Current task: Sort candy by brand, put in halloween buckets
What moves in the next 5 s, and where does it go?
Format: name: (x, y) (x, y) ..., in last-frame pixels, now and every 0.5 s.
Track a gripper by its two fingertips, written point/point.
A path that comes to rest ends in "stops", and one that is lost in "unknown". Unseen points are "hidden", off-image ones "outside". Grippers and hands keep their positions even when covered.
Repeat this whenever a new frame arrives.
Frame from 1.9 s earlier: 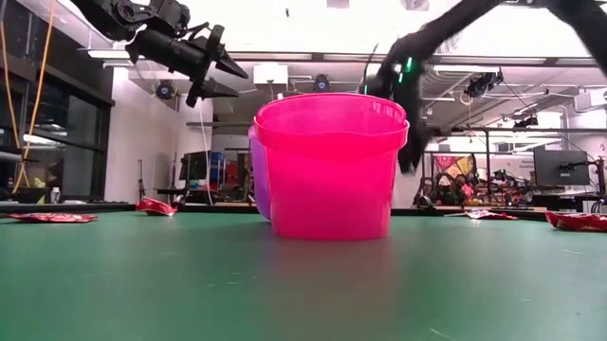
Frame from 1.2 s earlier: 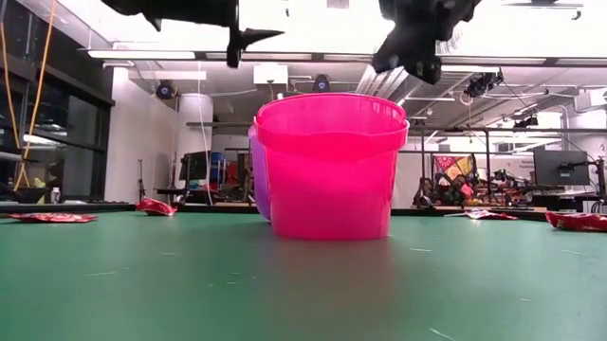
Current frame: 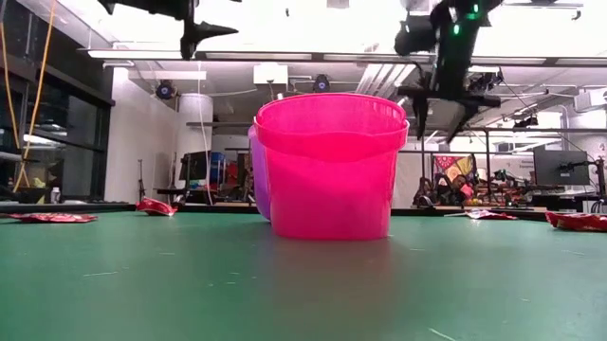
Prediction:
blue lollipop: (470, 214) (470, 214) (470, 214) (472, 213) (474, 213) (475, 212) (475, 213) (475, 213) (475, 213) (477, 215) (427, 147)
robot's left gripper: (239, 31)/(243, 4) (231, 47)/(237, 23) (226, 59)/(234, 36) (226, 60)/(233, 37) (221, 69)/(230, 46) (221, 68)/(229, 45) (221, 68)/(229, 46) (220, 69)/(229, 46) (215, 76)/(225, 54) (215, 76)/(225, 54) (216, 70)/(224, 47)
robot's right gripper: (418, 141)/(444, 145) (449, 183)/(469, 188) (469, 208)/(482, 213) (476, 211)/(483, 213) (471, 219)/(472, 219) (473, 195)/(476, 195) (472, 209)/(487, 210) (477, 211)/(490, 211) (481, 223)/(495, 220) (482, 225)/(485, 225) (479, 192)/(479, 192)

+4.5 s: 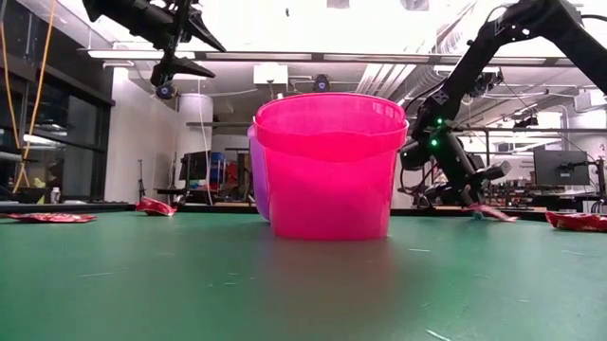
blue lollipop: (477, 215) (427, 147) (377, 78) (338, 42) (325, 49) hidden hidden hidden hidden hidden hidden
red candy packet: (492, 212) (502, 214) (512, 216) (518, 217) stops
red candy packet: (52, 218) (52, 218) (52, 218) (52, 218) (52, 218) (52, 218) (52, 218) (52, 218) (46, 217) (137, 150) hidden
robot's left gripper: (215, 76)/(225, 54) (216, 70)/(224, 47) (212, 55)/(218, 31) (209, 41)/(213, 14) outside outside (35, 147)/(29, 144) (61, 193)/(59, 200) (56, 215)/(53, 224) (142, 153)/(142, 153) (285, 61)/(285, 60)
robot's right gripper: (482, 225)/(485, 225) (479, 192)/(479, 192) (409, 105)/(409, 105) (321, 6)/(321, 6) (306, 88)/(306, 88) (292, 64)/(306, 80) (307, 4)/(324, 21) (356, 34)/(367, 42) outside outside outside

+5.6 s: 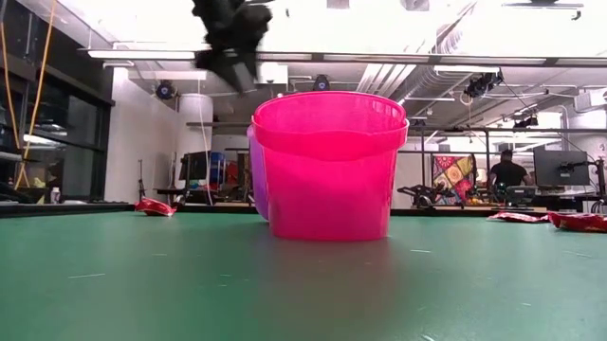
red candy packet: (580, 222) (580, 222) (580, 222) (580, 222) (595, 218) (480, 162) (365, 106) hidden hidden hidden hidden
robot's left gripper: (247, 98)/(261, 90) (185, 125)/(200, 121) (216, 31)/(226, 9) (212, 18)/outside (211, 17)/outside (213, 15)/outside (217, 10)/outside (212, 3)/outside outside outside outside
robot's right gripper: outside (487, 23)/(509, 37) (548, 173)/(572, 171) (569, 210)/(574, 199) (592, 234)/(589, 225) (485, 151)/(485, 151) (329, 70)/(330, 70) (303, 69)/(320, 88) (308, 29)/(323, 52) (322, 45)/(335, 64) (325, 40)/(339, 60)

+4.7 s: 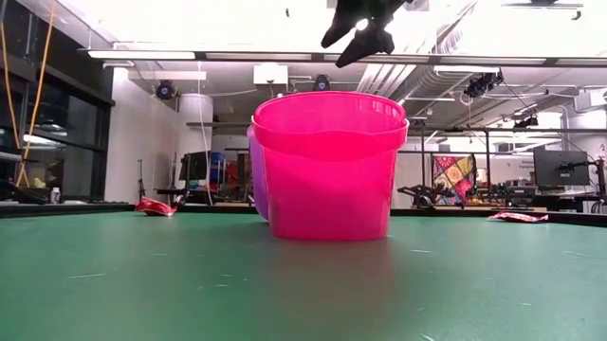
robot's left gripper: outside outside (278, 34)/(278, 34) (300, 135)/(304, 132) (297, 116)/(303, 110) (293, 64)/(300, 54) outside outside (213, 19)/(217, 1) (207, 89)/(216, 82) (151, 182)/(158, 187)
robot's right gripper: (323, 46)/(336, 65) (335, 18)/(347, 41) (381, 7)/(393, 36) (560, 15)/(573, 47) outside outside outside (384, 45)/(384, 45) (309, 83)/(313, 88) (298, 68)/(317, 90) (318, 67)/(333, 85)

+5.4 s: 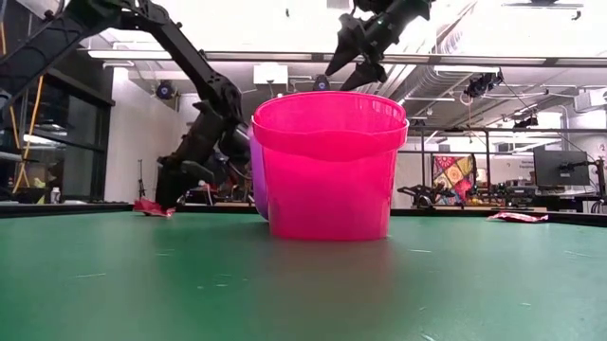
red candy packet: (518, 217) (518, 217) (518, 217) (518, 217) (518, 217) (478, 179) (439, 142) (415, 119) hidden hidden hidden
red candy packet: (154, 207) (188, 173) hidden hidden hidden hidden hidden hidden hidden hidden hidden
robot's left gripper: (157, 202)/(162, 207) (190, 172)/(190, 172) (280, 74)/(280, 74) (284, 108)/(290, 98) (252, 42)/(259, 23) (230, 30)/(241, 13) (231, 24)/(241, 8) (220, 19)/outside (195, 2)/outside (191, 35)/(181, 2) (184, 73)/(181, 56)
robot's right gripper: (326, 74)/(339, 90) (335, 56)/(347, 76) (350, 12)/(364, 39) (365, 28)/(387, 52) (458, 176)/(487, 173) (500, 223)/(519, 215) (499, 203)/(500, 203) (360, 67)/(361, 67) (306, 84)/(314, 96) (306, 10)/(319, 43) (378, 2)/(380, 12)

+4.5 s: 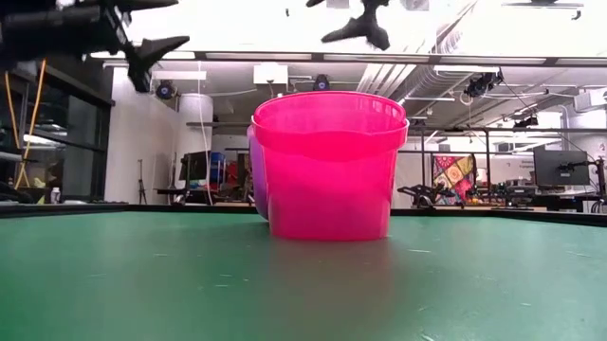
robot's left gripper: (191, 35)/(181, 2) (184, 73)/(181, 56) (184, 73)/(182, 66) (180, 78)/(178, 71) (158, 105)/(156, 98) (155, 85)/(153, 78) stops
robot's right gripper: (306, 10)/(319, 43) (378, 2)/(380, 12) (423, 34)/(423, 34) (457, 74)/(457, 74) (463, 123)/(463, 123) (489, 89)/(489, 89) (491, 66)/(491, 66) (491, 76)/(491, 76) stops

